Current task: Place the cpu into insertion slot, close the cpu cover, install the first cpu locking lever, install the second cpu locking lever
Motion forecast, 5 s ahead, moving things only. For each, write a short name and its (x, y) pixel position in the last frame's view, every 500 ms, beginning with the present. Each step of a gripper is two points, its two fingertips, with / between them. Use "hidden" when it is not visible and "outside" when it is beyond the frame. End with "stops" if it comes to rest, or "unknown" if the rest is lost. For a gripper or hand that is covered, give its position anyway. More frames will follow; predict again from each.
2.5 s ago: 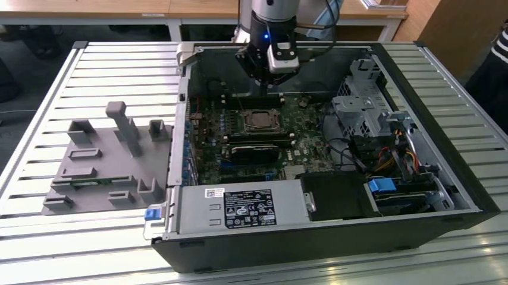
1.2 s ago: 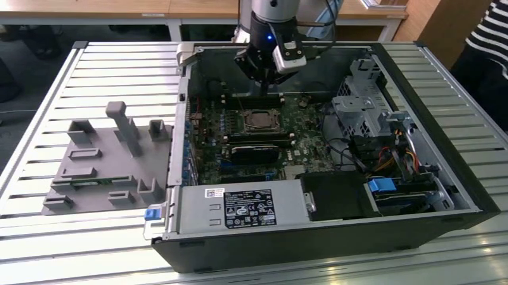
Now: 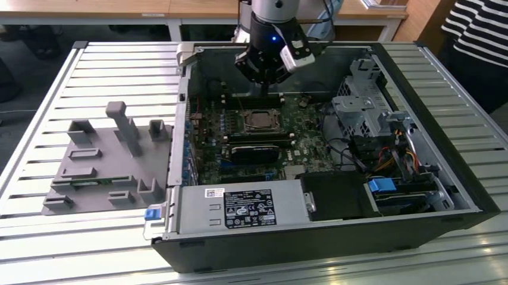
gripper: (263, 101)/(263, 101) (260, 101)/(260, 101) (256, 102)/(256, 102) (256, 102)/(256, 102) (251, 104)/(251, 104) (247, 104)/(246, 104) (242, 104)/(242, 104) (237, 104)/(237, 104) (234, 104)/(234, 104) (232, 103)/(232, 103) (231, 101)/(230, 101)

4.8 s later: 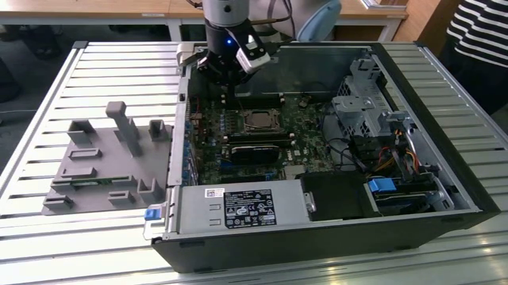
metal CPU locking lever: (239, 100) (239, 100) (239, 100) (240, 100) (242, 99) (243, 99) (244, 99) (246, 99) (250, 101) (253, 102) (254, 102)
gripper: (231, 102)/(231, 102) (230, 100)/(230, 100) (231, 100)/(230, 100) (234, 100)/(234, 100) (238, 100)/(238, 100) (240, 100)/(240, 100) (240, 100)/(240, 100) (243, 100)/(243, 100) (248, 100)/(247, 100) stops

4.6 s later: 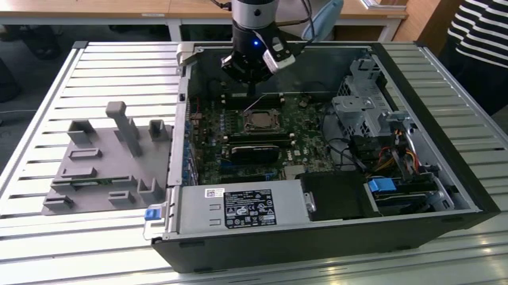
gripper: (251, 98)/(250, 98) (251, 98)/(251, 98) (253, 99)/(253, 99) (255, 101)/(255, 101) (256, 102)/(256, 102) (257, 102)/(257, 102) (258, 103)/(258, 103) (260, 104)/(260, 104) (261, 105)/(261, 105) stops

